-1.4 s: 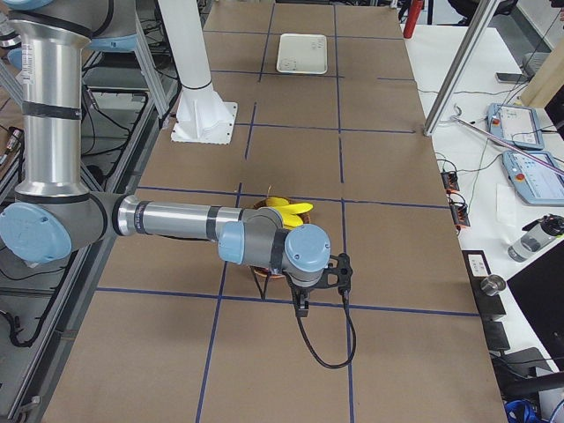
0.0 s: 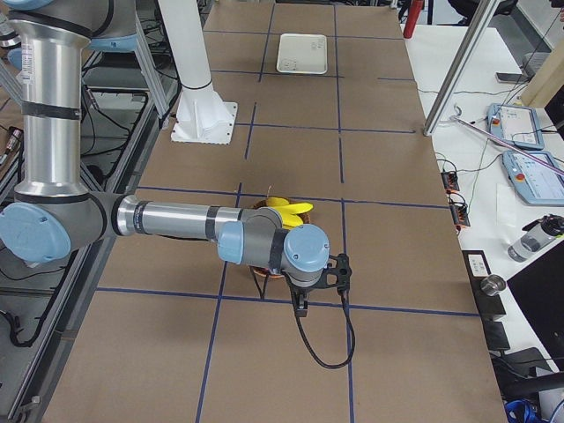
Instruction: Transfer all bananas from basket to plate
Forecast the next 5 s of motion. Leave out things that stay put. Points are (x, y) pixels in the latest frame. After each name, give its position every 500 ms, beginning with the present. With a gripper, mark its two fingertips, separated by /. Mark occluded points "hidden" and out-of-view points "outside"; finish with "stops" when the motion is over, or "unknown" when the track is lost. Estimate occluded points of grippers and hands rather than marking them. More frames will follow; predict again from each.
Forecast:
robot's right gripper: (300, 272)/(300, 305) (301, 272)/(300, 305) (304, 268)/(304, 301) (314, 251)/(316, 283) (310, 245)/(311, 277) (302, 234)/(302, 263) (288, 232)/(288, 259) (286, 223)/(285, 250) (274, 224)/(275, 249) (270, 227)/(271, 251) (268, 228)/(269, 252)

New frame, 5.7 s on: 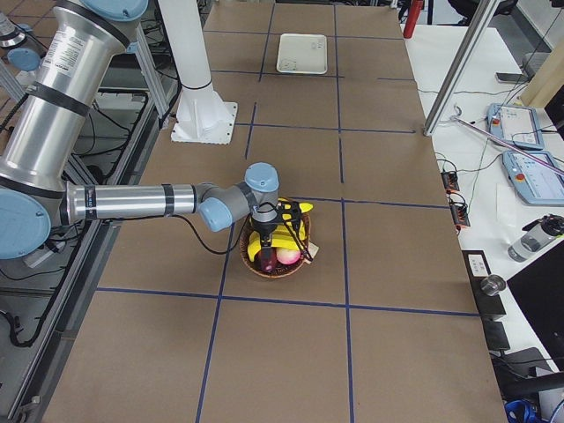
yellow banana: (275, 243) (275, 249) (275, 254) (275, 260) (276, 261) (276, 261) (277, 262) stops
robot's right gripper: (266, 233)/(267, 256) (267, 232)/(268, 256) (266, 235)/(267, 257) (266, 242)/(267, 257) (267, 245)/(267, 255) (266, 248)/(266, 258) (266, 247)/(266, 260) (265, 249)/(265, 264) (264, 252)/(264, 265) stops

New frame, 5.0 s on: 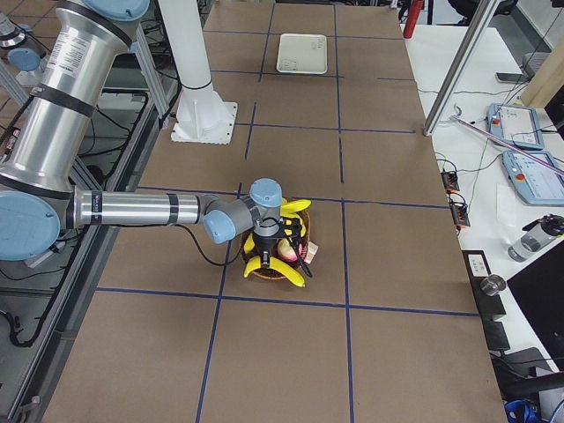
yellow banana: (277, 267) (285, 250) (294, 233) (304, 202) (315, 154) (321, 114) (315, 98) (310, 82) (305, 71) (302, 66) (299, 62)
robot's left gripper: outside outside outside outside outside (326, 3)/(329, 3) (327, 22)/(330, 22) (324, 38)/(330, 33) (318, 47)/(329, 39) (306, 57)/(319, 47) (294, 64)/(307, 54)
robot's right gripper: (265, 255)/(265, 266) (272, 248)/(272, 257) (280, 232)/(280, 242) (290, 190)/(290, 201) (307, 138)/(307, 149) (307, 102)/(307, 112) (301, 87)/(301, 97) (293, 68)/(293, 78) (285, 54)/(285, 64) (281, 49)/(282, 59) (280, 47)/(281, 57)

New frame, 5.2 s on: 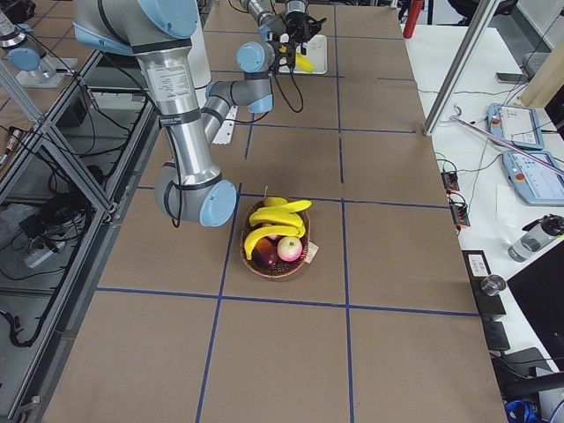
yellow banana: (298, 60) (298, 61) (298, 61) (298, 59) (311, 49) (314, 42) (312, 39) (307, 39) (303, 39) stops
robot's left gripper: (291, 66)/(303, 56) (289, 68)/(302, 57) (294, 68)/(299, 64) (296, 67)/(300, 63) (317, 58)/(321, 54) (322, 49)/(324, 49) (312, 41)/(313, 43) (308, 42)/(310, 45) (306, 42)/(308, 44) (307, 40)/(308, 43) (307, 35)/(311, 43)
robot's right gripper: (280, 47)/(280, 57) (279, 47)/(279, 57) (278, 46)/(279, 57) (278, 37)/(278, 63) (294, 56)/(293, 81) (309, 90)/(308, 114) (312, 102)/(311, 125) stops

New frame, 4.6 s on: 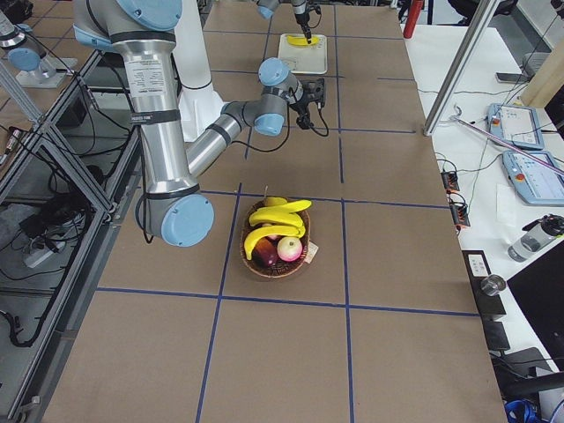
curved yellow banana: (269, 234) (269, 234) (269, 234) (269, 234) (269, 234) (269, 234) (269, 234) (269, 234) (269, 235) (269, 236) (284, 209)
robot's left gripper: (307, 39)/(309, 43) (309, 34)/(313, 42) (312, 26)/(317, 32) (318, 20)/(321, 26) stops
robot's right gripper: (313, 102)/(312, 125) (315, 104)/(313, 127) (315, 128)/(314, 151) (297, 159)/(297, 182) (277, 191)/(277, 214) (264, 214)/(267, 238) (261, 219)/(265, 242) (259, 222)/(263, 244) (261, 226)/(264, 247) (263, 231)/(265, 240) (269, 225)/(270, 233)

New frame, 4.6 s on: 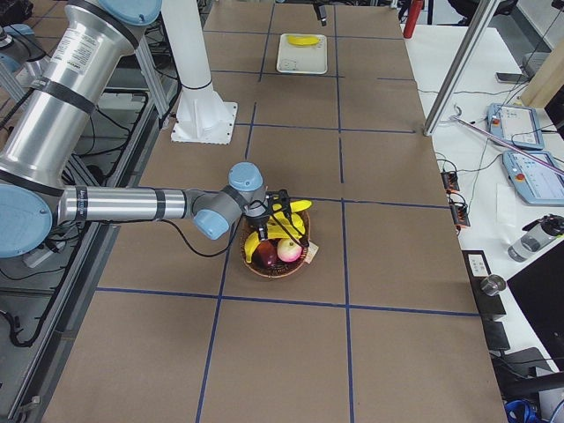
curved yellow banana: (269, 236) (288, 201) (308, 166) (315, 132) (309, 101) (304, 90) (299, 79) (296, 71) (295, 70) (296, 69) (301, 67)
robot's left gripper: (319, 21)/(323, 26) (318, 22)/(322, 27) (323, 25)/(328, 28) (326, 33)/(333, 32) (321, 44)/(328, 42) (317, 51)/(322, 47) (312, 57)/(316, 52) (307, 65)/(309, 59) (306, 73)/(308, 67) stops
robot's right gripper: (264, 230)/(265, 238) (272, 220)/(273, 229) (299, 175)/(301, 185) (313, 122)/(314, 131) (305, 94)/(306, 102) (298, 73)/(298, 80) (293, 66)/(294, 73) (291, 65)/(292, 72) (289, 64)/(290, 71) (289, 64)/(290, 72) (287, 56)/(289, 75)

